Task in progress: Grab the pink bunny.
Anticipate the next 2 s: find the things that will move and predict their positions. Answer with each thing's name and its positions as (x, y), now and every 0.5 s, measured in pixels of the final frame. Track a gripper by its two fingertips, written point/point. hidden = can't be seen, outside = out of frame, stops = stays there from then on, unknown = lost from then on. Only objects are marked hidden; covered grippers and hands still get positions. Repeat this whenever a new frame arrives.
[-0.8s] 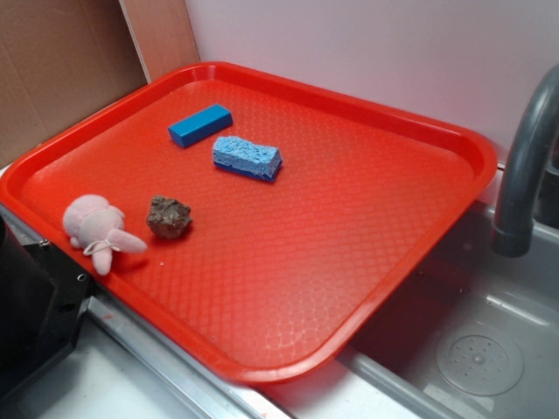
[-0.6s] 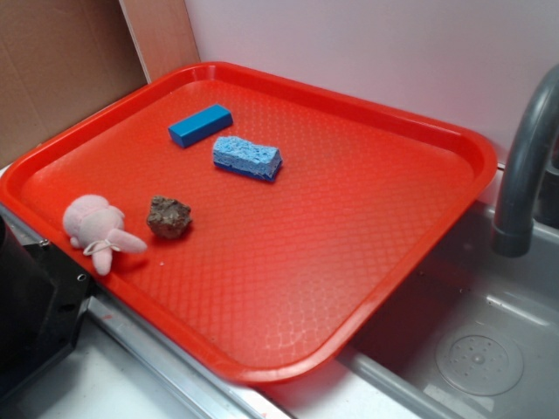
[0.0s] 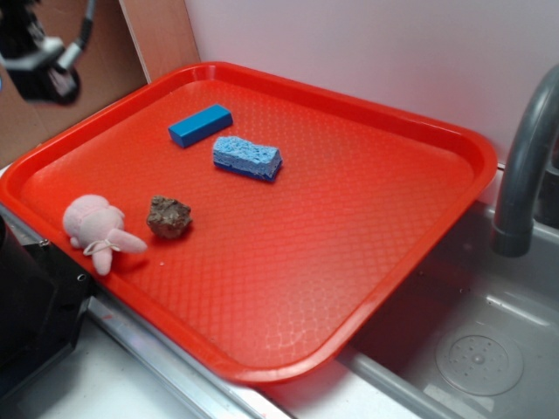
pink plush bunny: (99, 230) (99, 230) (98, 233) (96, 218) (65, 137)
brown rock: (169, 217) (169, 217) (170, 217) (187, 217) (187, 217)
robot's right gripper: outside/(64, 95) (25, 185)/(98, 165) (75, 220)/(139, 215) (97, 233)/(148, 233) (103, 161)/(136, 169)

